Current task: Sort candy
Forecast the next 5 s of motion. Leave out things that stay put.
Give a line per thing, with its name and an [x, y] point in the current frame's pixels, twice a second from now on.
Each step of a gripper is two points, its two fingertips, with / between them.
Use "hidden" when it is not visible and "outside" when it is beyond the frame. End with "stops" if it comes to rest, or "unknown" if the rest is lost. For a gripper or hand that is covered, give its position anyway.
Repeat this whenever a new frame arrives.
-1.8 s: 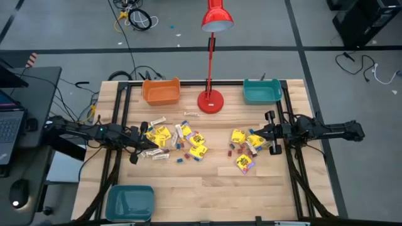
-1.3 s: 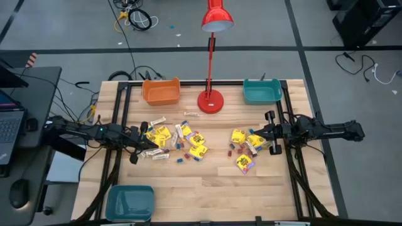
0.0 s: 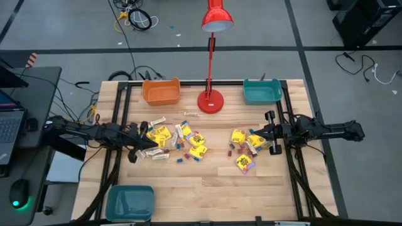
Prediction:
robot's left gripper: [158, 145]/[158, 145] [155, 139]/[154, 139] [150, 139]/[150, 139] [150, 135]/[150, 135] [149, 137]/[149, 137] [153, 127]/[153, 127] [166, 128]/[166, 128] [166, 125]/[166, 125] [156, 122]/[156, 122] stops
robot's right gripper: [254, 133]/[254, 133] [254, 133]/[254, 133] [255, 131]/[255, 131] [259, 129]/[259, 129] [258, 126]/[258, 126] [256, 131]/[256, 131] [242, 111]/[242, 111] [231, 99]/[231, 99] [231, 93]/[231, 93] stops

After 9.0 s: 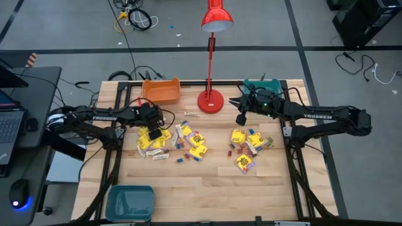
robot's left gripper: [155, 119]/[157, 123] [155, 119]/[157, 123] [155, 119]/[157, 123] [155, 119]/[157, 124] [156, 118]/[158, 123] [156, 120]/[158, 125] [156, 120]/[158, 125] [157, 122]/[158, 123] [158, 118]/[158, 119] [167, 124]/[167, 125] [150, 165]/[150, 165]

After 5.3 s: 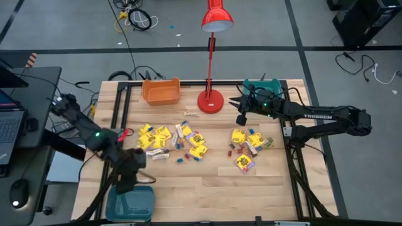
white wrapped candy: hidden [135, 200] hidden hidden hidden hidden hidden hidden [130, 207] stops
robot's left gripper: [137, 183]/[137, 183] [132, 201]/[132, 202] [127, 205]/[127, 206] [129, 205]/[129, 205] [130, 205]/[130, 207] [130, 205]/[129, 207] [129, 207]/[129, 211] [140, 197]/[140, 201] [155, 163]/[155, 167] [163, 146]/[163, 150] [172, 143]/[171, 147]
robot's right gripper: [229, 102]/[230, 100] [229, 104]/[229, 102] [227, 107]/[228, 104] [227, 107]/[228, 105] [227, 107]/[228, 105] [227, 107]/[228, 105] [227, 107]/[228, 105] [223, 111]/[223, 108] [221, 118]/[222, 115] stops

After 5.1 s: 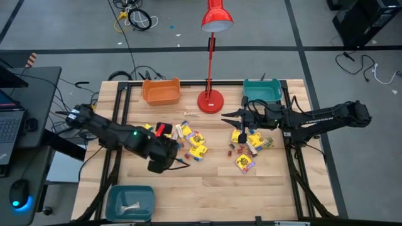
robot's left gripper: [170, 145]/[170, 149] [154, 147]/[153, 151] [141, 149]/[140, 153] [140, 151]/[139, 154] [141, 150]/[140, 153] [140, 151]/[139, 154] [141, 151]/[140, 154] stops

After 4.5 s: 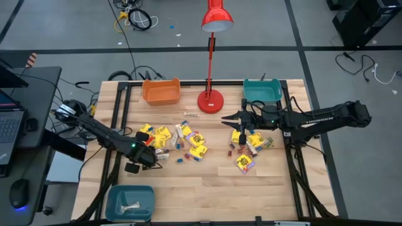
robot's left gripper: [142, 150]/[140, 156] [143, 151]/[141, 156] [140, 153]/[139, 158] [140, 154]/[139, 157] [140, 155]/[140, 155] [147, 154]/[147, 154] [149, 171]/[149, 171] [138, 195]/[138, 195] [139, 210]/[139, 210] [138, 211]/[138, 211] [138, 201]/[138, 201]

